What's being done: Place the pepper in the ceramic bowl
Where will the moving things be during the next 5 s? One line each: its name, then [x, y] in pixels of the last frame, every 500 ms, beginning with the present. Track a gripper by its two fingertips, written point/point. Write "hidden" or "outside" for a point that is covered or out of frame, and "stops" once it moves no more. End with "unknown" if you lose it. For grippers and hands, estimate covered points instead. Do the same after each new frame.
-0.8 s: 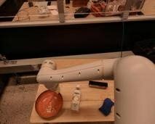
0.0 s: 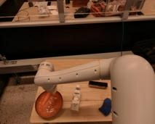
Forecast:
orange pepper: [46, 99] [44, 100] [48, 103] [50, 105] stops
robot's right gripper: [54, 96]/[47, 92] [56, 98]/[44, 91] [56, 99]/[42, 91] stops

